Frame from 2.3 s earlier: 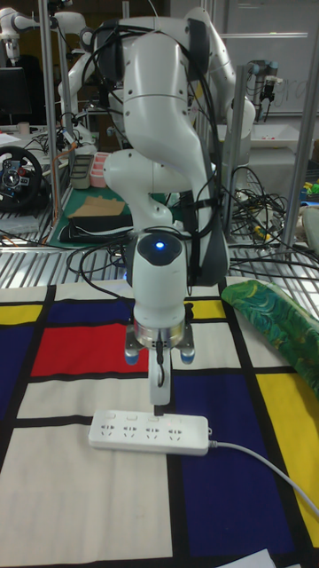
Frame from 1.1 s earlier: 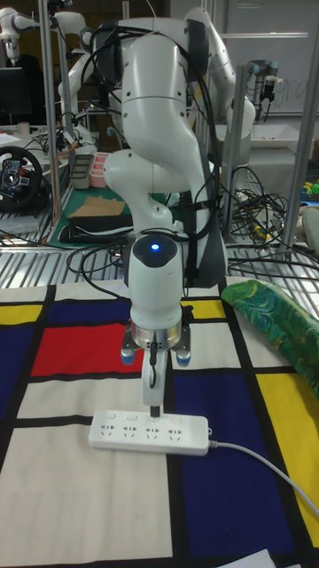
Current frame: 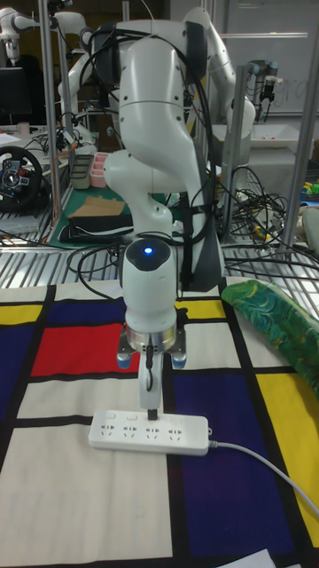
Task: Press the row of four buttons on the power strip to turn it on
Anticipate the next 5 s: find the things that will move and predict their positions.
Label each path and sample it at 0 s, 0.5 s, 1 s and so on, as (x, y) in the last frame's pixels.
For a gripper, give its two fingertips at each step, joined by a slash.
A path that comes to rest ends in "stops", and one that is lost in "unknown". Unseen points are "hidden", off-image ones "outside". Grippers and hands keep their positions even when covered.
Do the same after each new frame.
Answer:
robot gripper: (153, 419)/(155, 383) (153, 420)/(155, 385) (153, 421)/(155, 385) (153, 419)/(155, 383) (152, 416)/(154, 380) (150, 412)/(153, 376) (147, 413)/(151, 377) (145, 414)/(149, 378) stops

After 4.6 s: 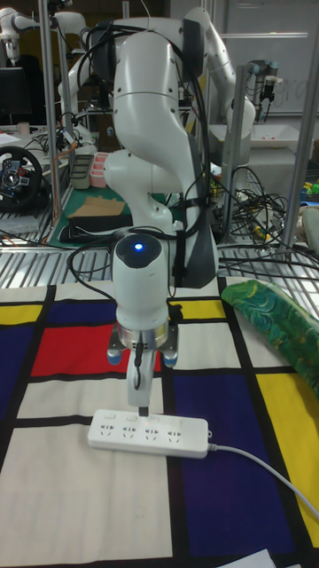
robot gripper: (144, 415)/(150, 379) (143, 414)/(150, 379) (142, 413)/(151, 378) (136, 410)/(145, 374) (131, 407)/(139, 371) (132, 410)/(139, 374) (132, 411)/(139, 375) (131, 413)/(139, 377) (131, 415)/(139, 379) (132, 416)/(140, 380) (132, 418)/(140, 382)

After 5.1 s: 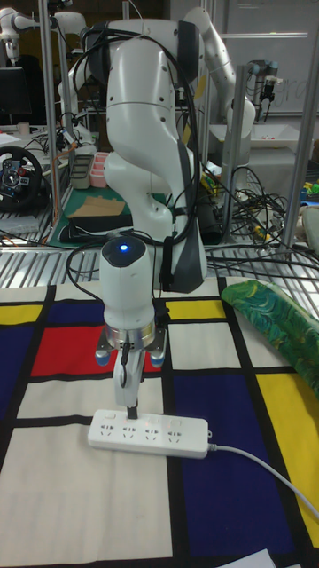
robot gripper: (133, 418)/(141, 382) (133, 419)/(141, 383) (129, 410)/(137, 374) (125, 407)/(133, 371) (120, 407)/(129, 371) (115, 406)/(125, 371) (113, 407)/(123, 372) (111, 409)/(121, 374) (110, 411)/(119, 375) (110, 413)/(120, 378) (111, 415)/(120, 380)

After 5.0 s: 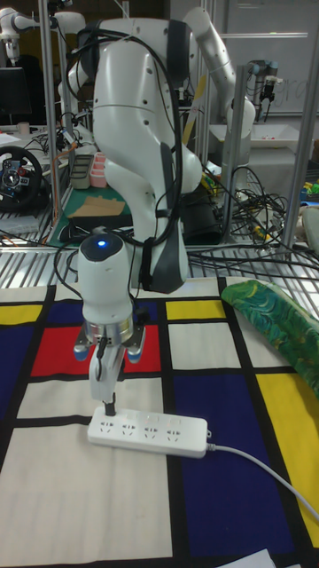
robot gripper: (111, 415)/(120, 380) (113, 410)/(120, 375) (115, 406)/(120, 370) (118, 401)/(119, 366) (123, 397)/(117, 362) (131, 392)/(116, 359) (134, 388)/(113, 358) (139, 384)/(111, 358) (141, 382)/(109, 358) (144, 380)/(108, 359) (146, 378)/(106, 359)

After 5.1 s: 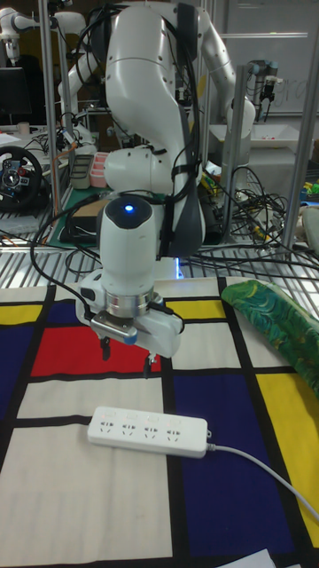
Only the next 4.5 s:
robot gripper: (147, 377)/(106, 359) (147, 378)/(106, 359) (147, 378)/(107, 360) (147, 378)/(107, 359) (147, 377)/(108, 359) (146, 369)/(105, 352) (143, 356)/(101, 342) (141, 343)/(96, 331) (141, 340)/(95, 329) (142, 339)/(95, 330)

